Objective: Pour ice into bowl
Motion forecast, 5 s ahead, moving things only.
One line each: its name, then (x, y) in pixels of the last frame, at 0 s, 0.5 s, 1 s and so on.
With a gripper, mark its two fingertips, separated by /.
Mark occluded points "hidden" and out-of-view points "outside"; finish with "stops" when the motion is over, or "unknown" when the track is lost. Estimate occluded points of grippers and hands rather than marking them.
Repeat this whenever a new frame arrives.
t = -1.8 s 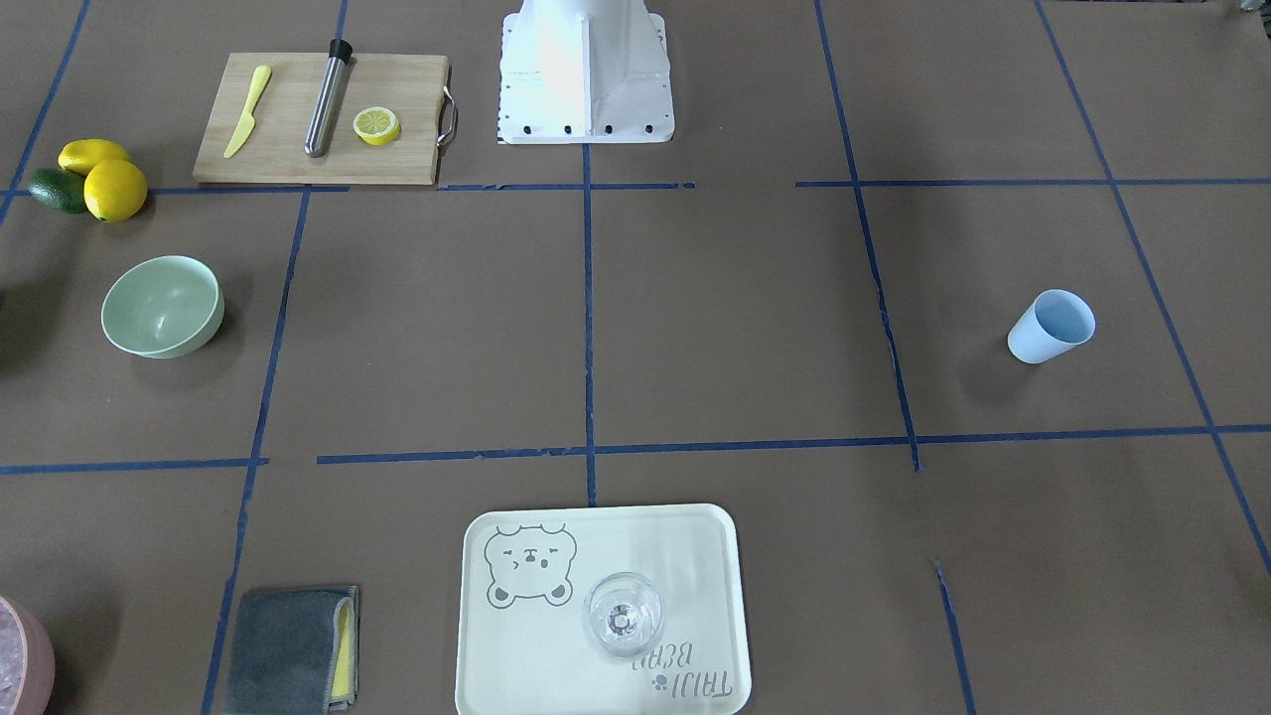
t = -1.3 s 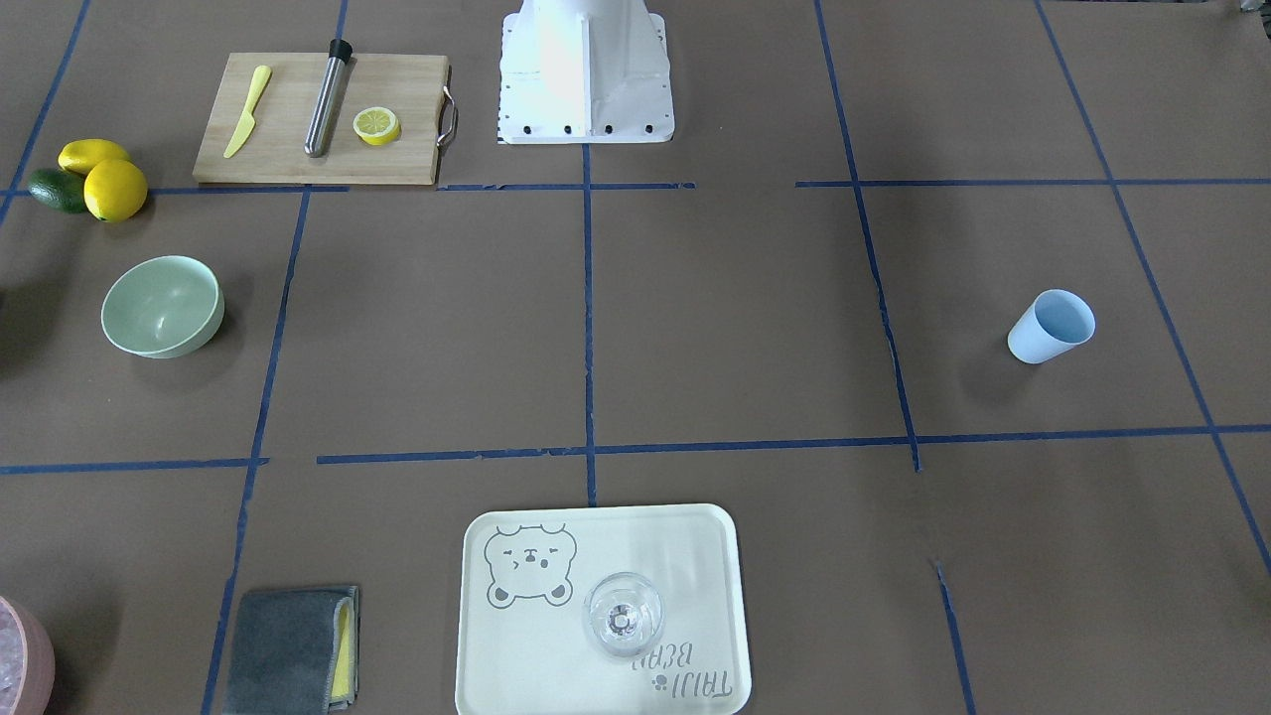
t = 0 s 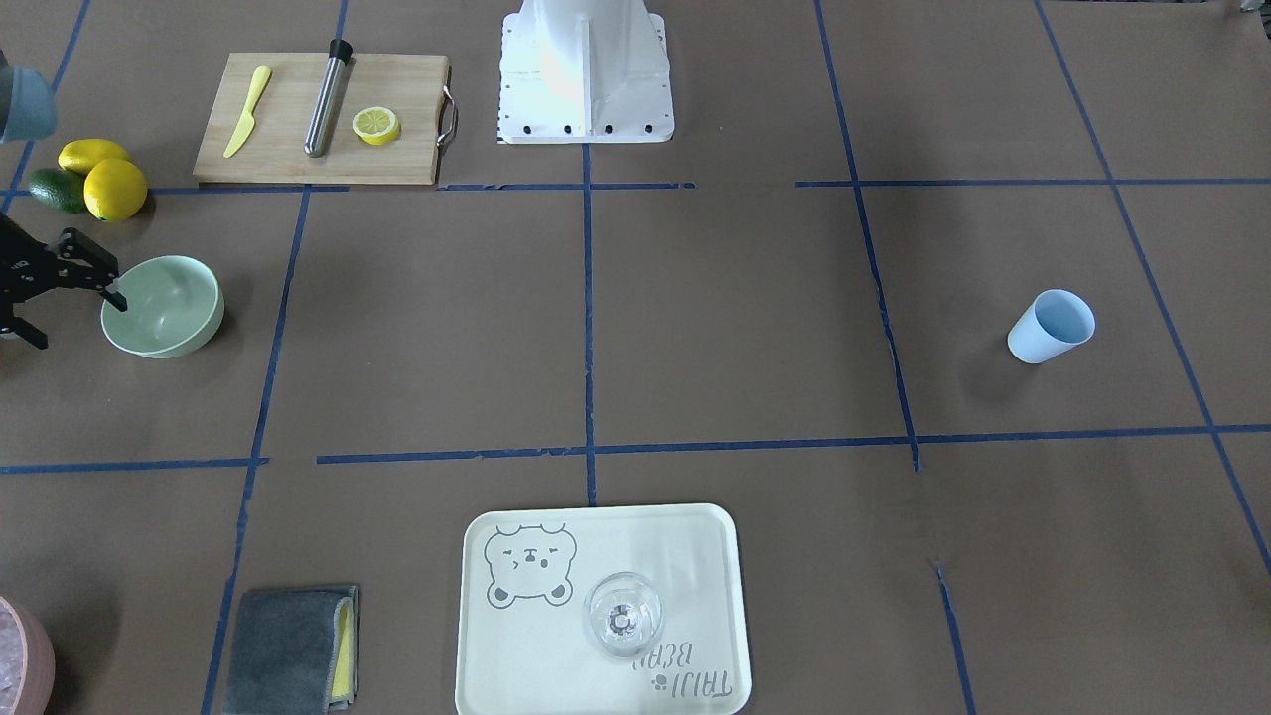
pale green bowl: (163, 308) (182, 315) (202, 322) (338, 320) (513, 315) (689, 310) (713, 313) (728, 317) stops
robot's right gripper: (124, 310)/(50, 344) (148, 320)/(95, 343) (146, 341)/(142, 343) (297, 362)/(294, 363) (514, 336)/(511, 338) (663, 331)/(660, 332) (696, 335)/(680, 338) (640, 381)/(562, 400) (354, 391)/(263, 430) outside outside

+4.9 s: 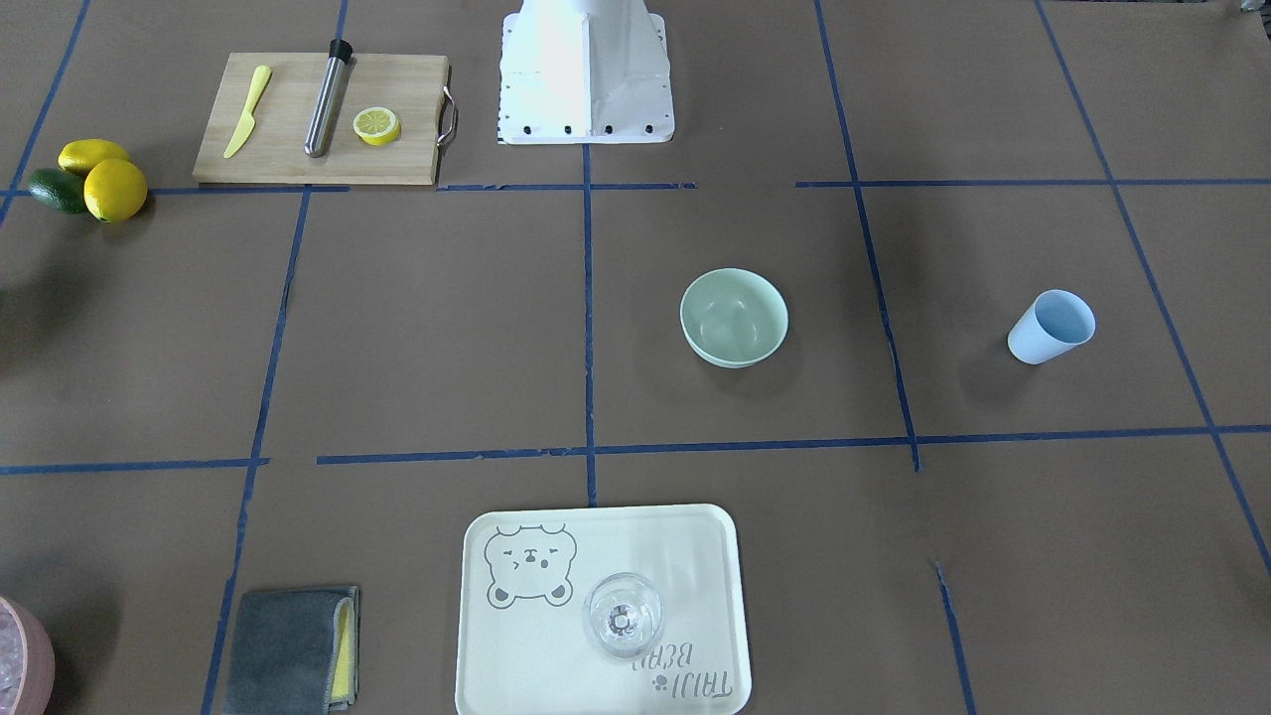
robot's left gripper: outside (1264, 321)/(1179, 301) (1134, 304)/(1065, 300) (1106, 288)/(1042, 293) (1097, 284)/(1033, 290) (1078, 299)/(1015, 305) (1073, 309)/(1011, 315) (1084, 326)/(1022, 335) (1091, 341)/(1030, 351) (1078, 353)/(1020, 363) (1068, 353)/(1021, 359)

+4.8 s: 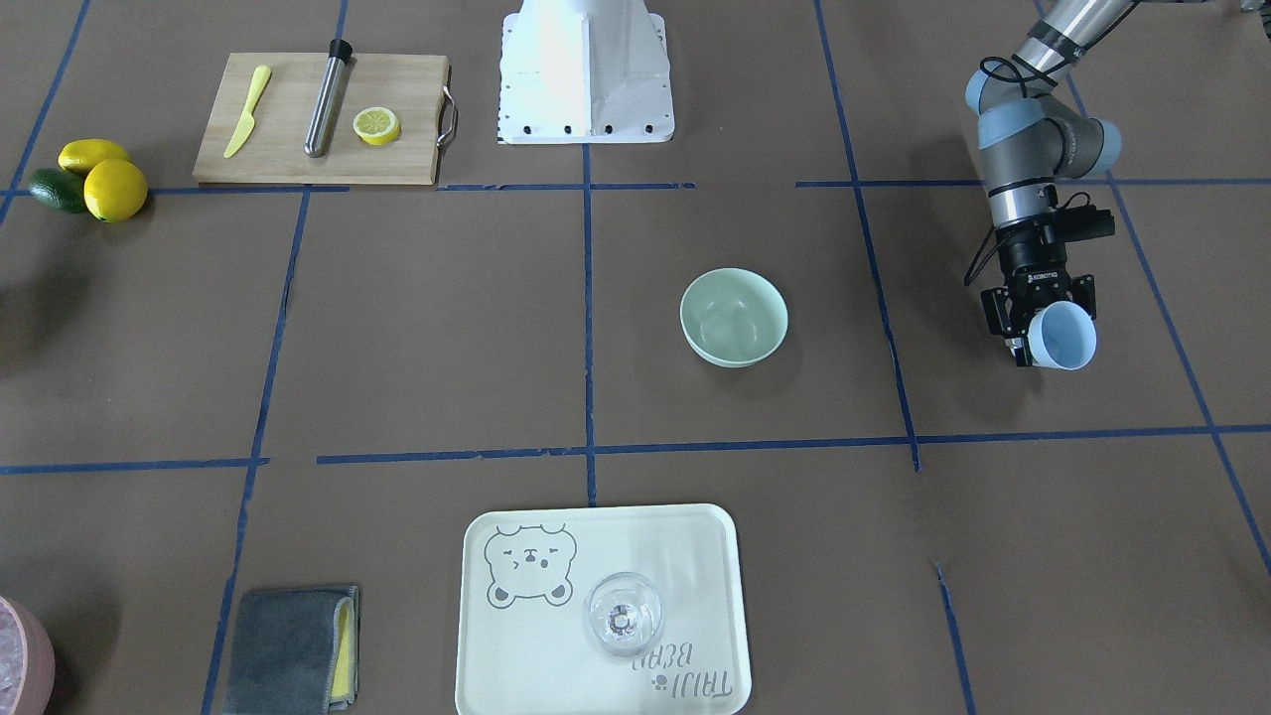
light blue cup: (1057, 336) (998, 321) (939, 306) (893, 299) (863, 301) (840, 303) (825, 305) (809, 307) (800, 307) (793, 302) (773, 289)
clear ice cubes: hidden hidden hidden (908, 306) hidden hidden hidden hidden (728, 325) stops
robot's left gripper: (1072, 358)/(1027, 365) (1040, 344)/(987, 346) (968, 335)/(909, 330) (920, 333)/(863, 328) (886, 334)/(841, 332) (844, 332)/(819, 336) (813, 334)/(807, 340) (803, 333)/(809, 340) (801, 332)/(810, 340) (797, 327)/(804, 335) (779, 315)/(765, 318)

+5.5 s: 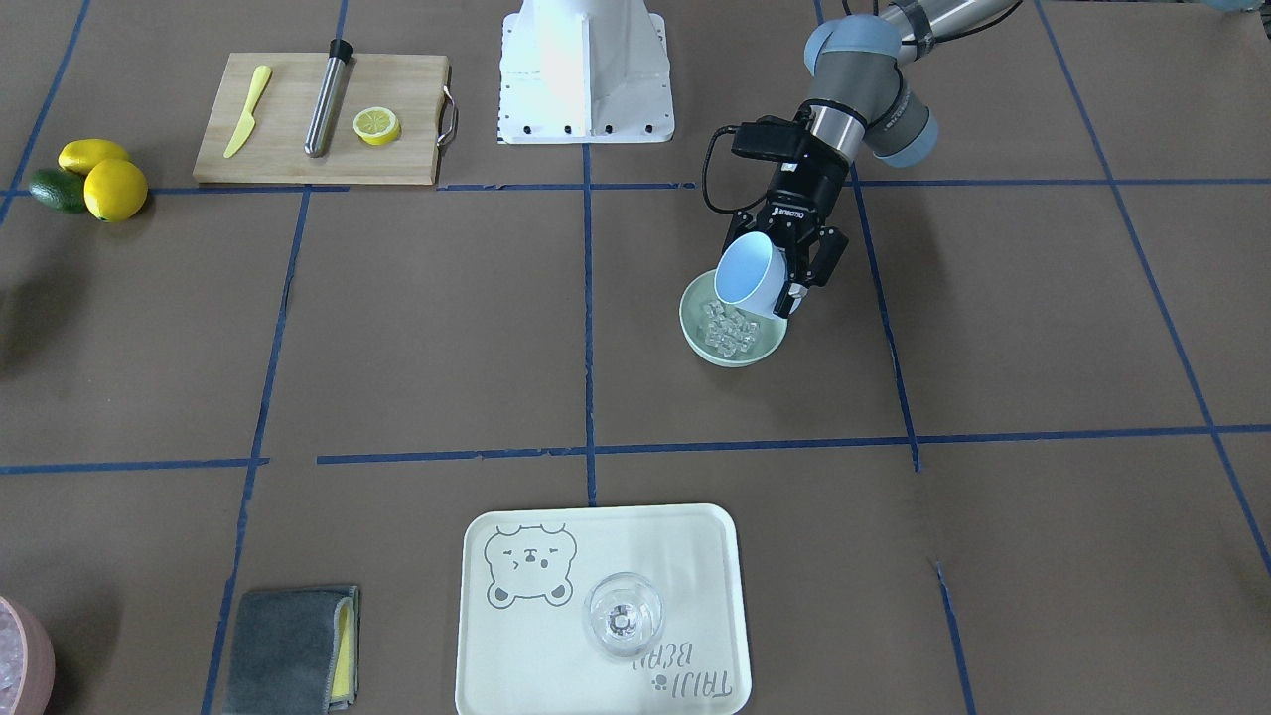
light blue cup: (755, 276) (843, 287) (933, 298) (1056, 299) (1126, 302) (1097, 308) (1068, 315) (1058, 316) (1046, 316) stops
robot's left gripper: (780, 316)/(737, 303) (818, 321)/(766, 303) (952, 333)/(902, 324) (1101, 330)/(1059, 331) (1160, 330)/(1119, 335) (1135, 338)/(1092, 343) (1078, 342)/(1035, 345) (1070, 341)/(1025, 344) (1076, 330)/(1015, 332) (1084, 318)/(1018, 313) (1125, 311)/(1050, 304)

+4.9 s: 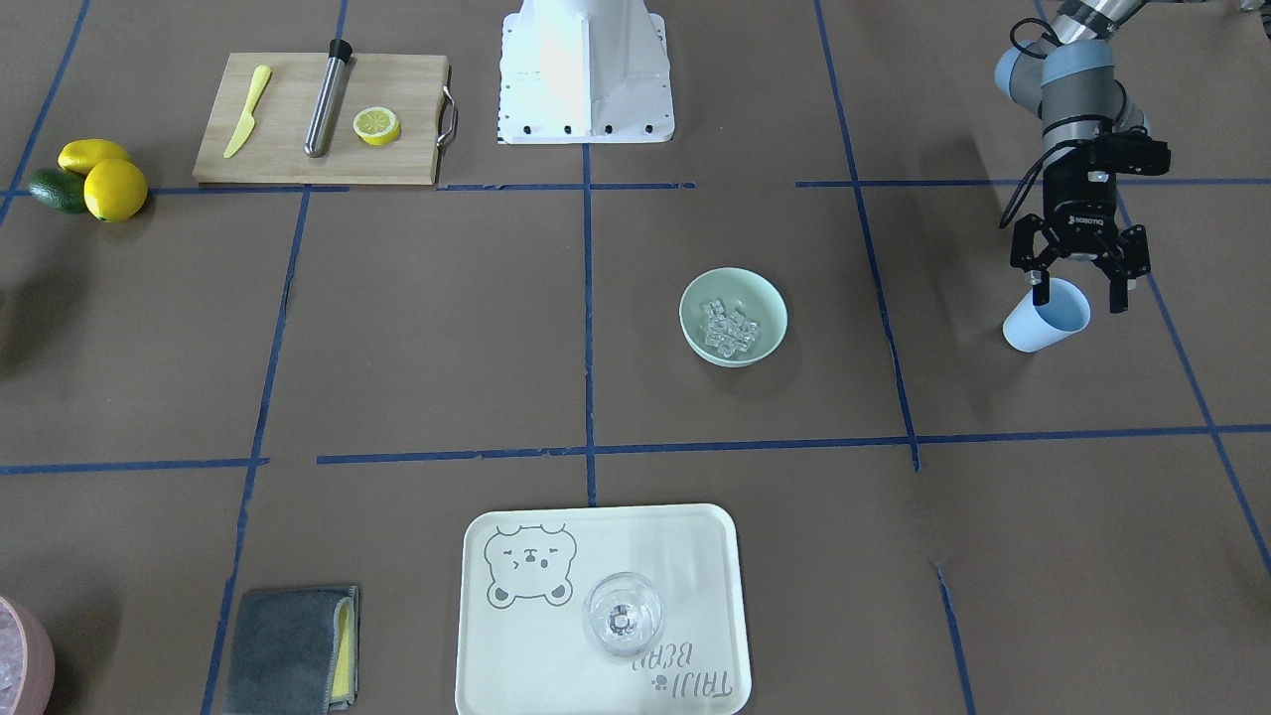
pale green bowl: (733, 318) (733, 318) (733, 318) (733, 318) (733, 318) (733, 318) (733, 318) (736, 318) (741, 318) (746, 318) (697, 323)
clear ice cubes: (729, 328) (729, 328) (729, 328) (729, 328) (729, 328) (729, 328) (729, 328) (731, 328) (736, 329) (740, 329) (694, 336)
robot's left gripper: (1116, 311)/(1043, 305) (1194, 319)/(1106, 311) outside/(1248, 314) outside outside outside stops
robot's right gripper: outside outside outside outside (95, 296)/outside (386, 253)/(309, 299) (577, 238)/(500, 273) (721, 284)/(647, 302) (718, 323)/(661, 333) (695, 332)/(685, 334) (701, 335)/(697, 336)

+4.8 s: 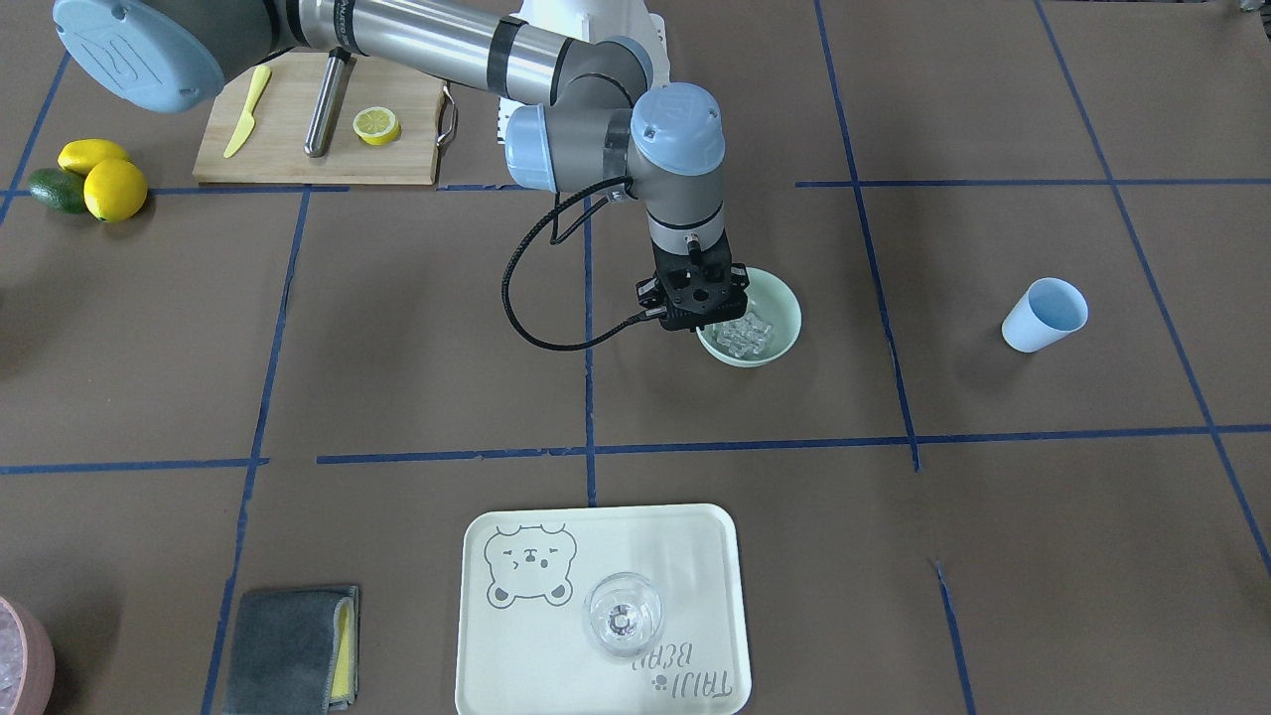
pale green bowl: (749, 318) (631, 330) (513, 343) (396, 343) (280, 329) (164, 315) (158, 320) stops
clear ice cubes: (743, 330) (632, 343) (521, 356) (410, 356) (298, 340) (185, 325) (179, 329) stops
robot's right gripper: (700, 331)/(697, 331) (661, 353)/(658, 354) (490, 376)/(486, 378) (304, 365)/(300, 367) (145, 335)/(142, 337) (112, 331)/(108, 332) (114, 341)/(100, 345) (34, 344)/outside outside outside outside

